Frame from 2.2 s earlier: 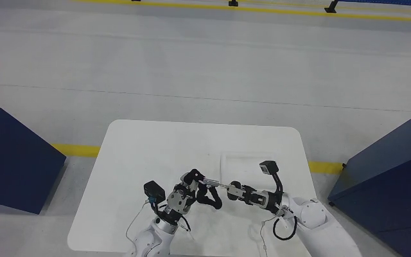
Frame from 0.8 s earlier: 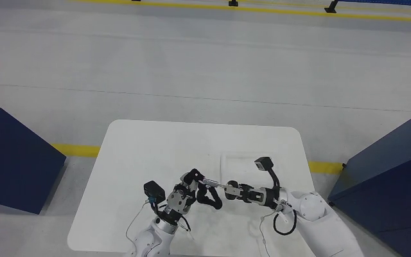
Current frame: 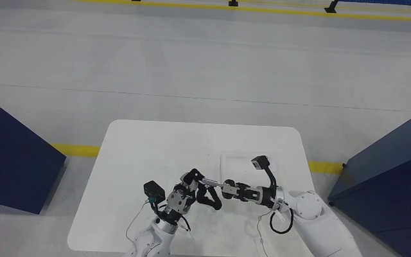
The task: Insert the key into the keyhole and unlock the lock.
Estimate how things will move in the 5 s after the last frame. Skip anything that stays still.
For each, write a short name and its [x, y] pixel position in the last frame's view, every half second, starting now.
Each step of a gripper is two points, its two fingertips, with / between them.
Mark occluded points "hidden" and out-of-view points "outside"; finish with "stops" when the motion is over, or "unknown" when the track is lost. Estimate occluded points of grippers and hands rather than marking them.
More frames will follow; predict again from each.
robot's right gripper: [221, 188]/[221, 187] [219, 187]/[219, 187] [218, 186]/[218, 186] [231, 190]/[225, 185] [233, 189]/[231, 188] [232, 189]/[231, 188] [231, 187]/[230, 187] [228, 186]/[228, 186] [223, 188]/[223, 188] [226, 190]/[226, 190] [227, 191]/[227, 191]

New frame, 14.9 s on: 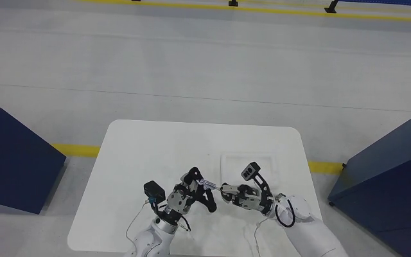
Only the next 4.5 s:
black chain lock with silver cylinder: [202, 190] [202, 189] [202, 189] [202, 188] [202, 188] [207, 192] [212, 194] stops
small silver key: [220, 189] [220, 187] [221, 187] [221, 187] [222, 186] [222, 186] [222, 181] [222, 175] [220, 171] [220, 171]
robot's right gripper: [221, 188]/[220, 188] [221, 186]/[221, 186] [220, 186]/[220, 186] [223, 186]/[222, 186] [222, 185]/[222, 186] [223, 185]/[223, 185] [223, 185]/[223, 185] [248, 169]/[231, 205] [269, 170]/[245, 208] [281, 171]/[253, 206]

